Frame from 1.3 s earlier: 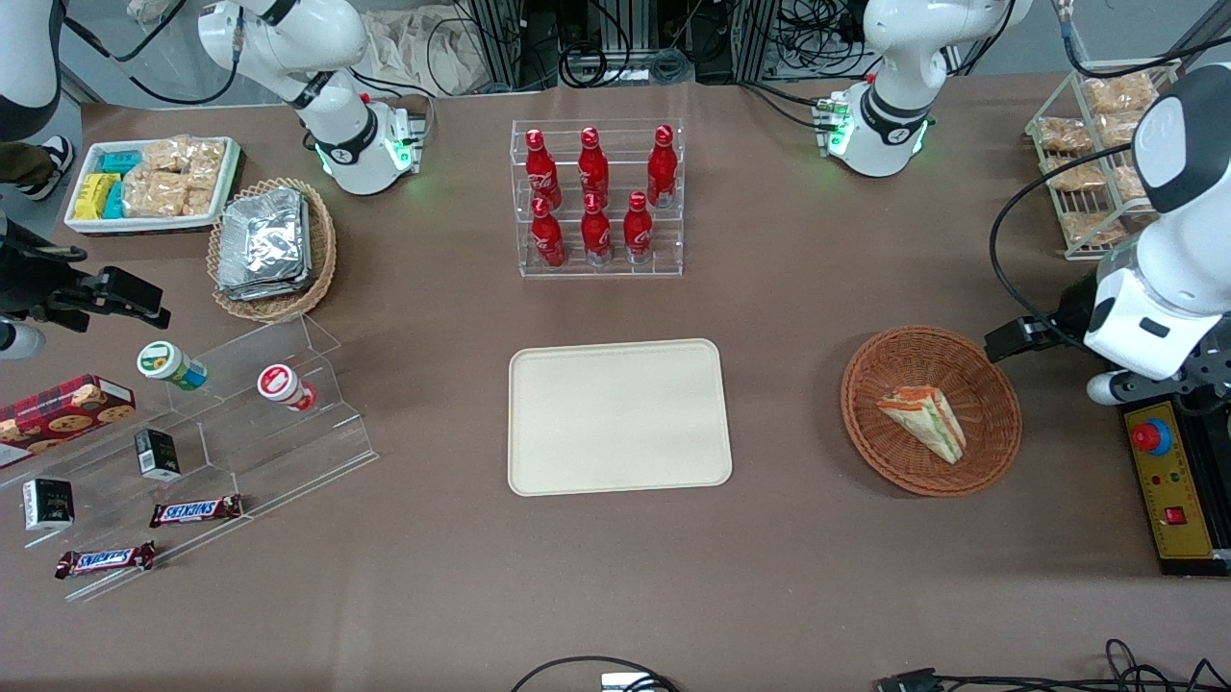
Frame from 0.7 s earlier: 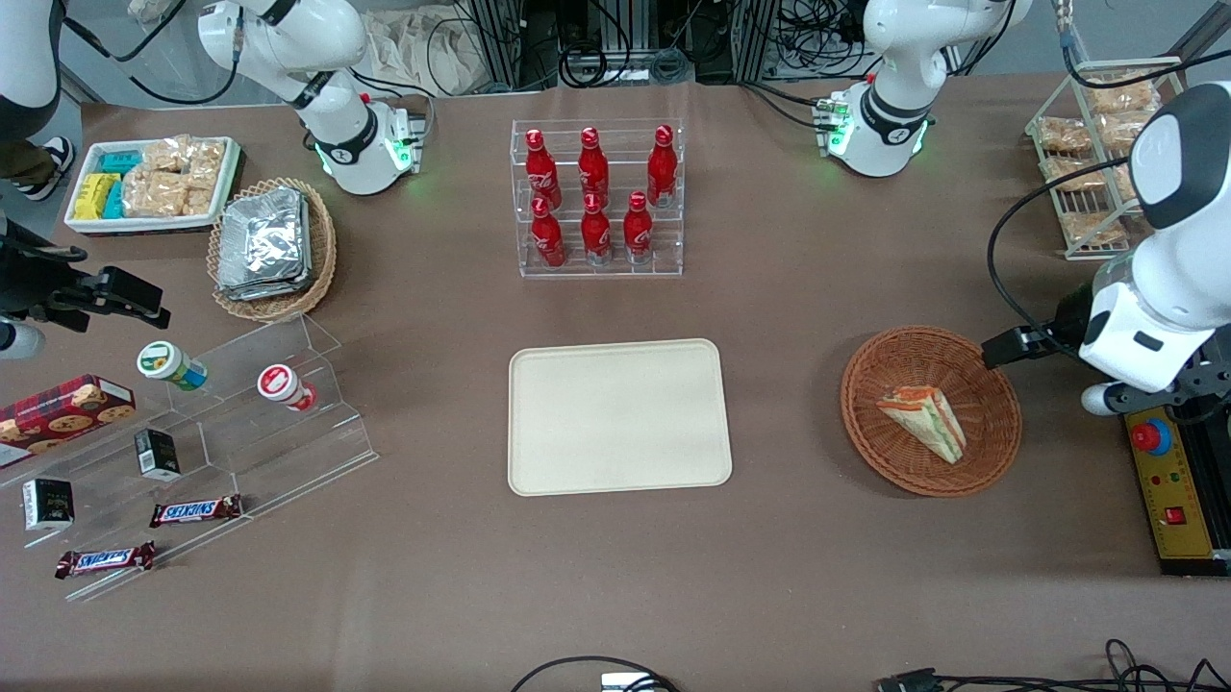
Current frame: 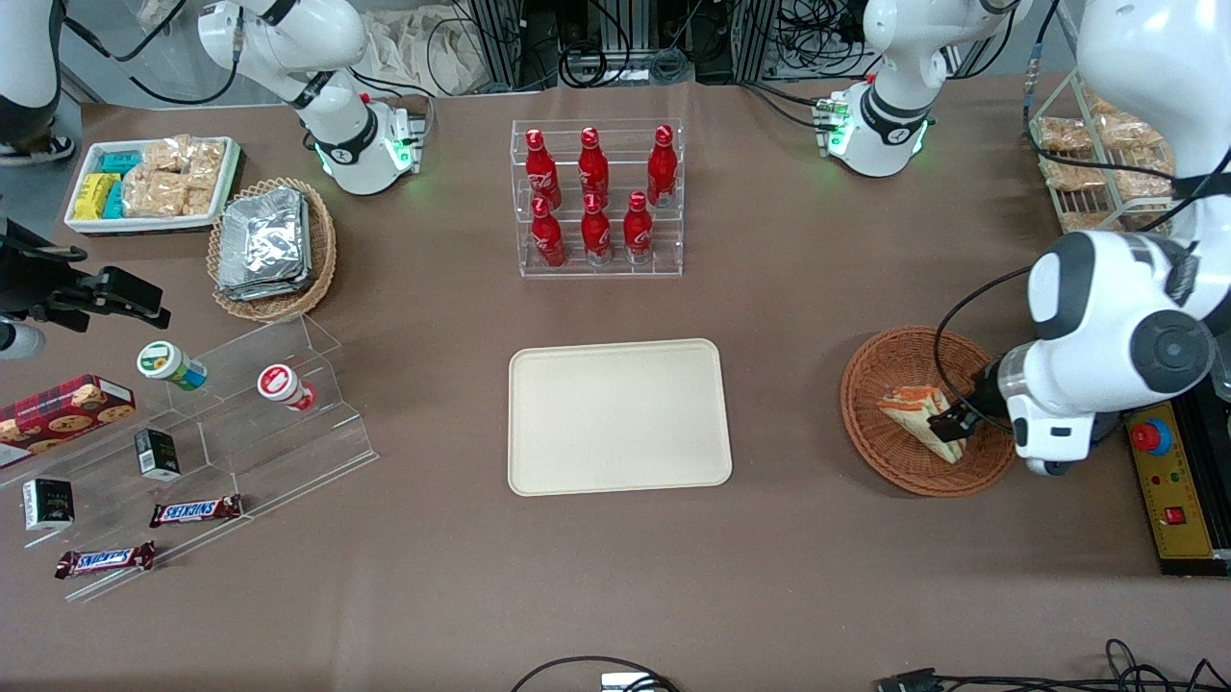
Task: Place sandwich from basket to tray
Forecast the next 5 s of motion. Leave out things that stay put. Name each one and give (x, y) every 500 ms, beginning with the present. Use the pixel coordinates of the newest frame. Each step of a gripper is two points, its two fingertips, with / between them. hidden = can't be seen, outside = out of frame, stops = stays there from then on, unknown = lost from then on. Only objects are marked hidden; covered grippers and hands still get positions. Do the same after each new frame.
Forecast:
wrapped triangular sandwich: (925, 419) (925, 419) (925, 419) (933, 421) (939, 415) hidden hidden hidden (675, 429) stops
gripper: (935, 423)/(974, 382) (928, 435)/(957, 392) (917, 439)/(942, 400) (937, 428)/(948, 413) (934, 409)/(946, 406) (728, 401)/(740, 399) (674, 424)/(684, 423) (662, 425)/(693, 421) (688, 399)/(745, 392) (760, 332)/(819, 329) (915, 336)/(980, 328)

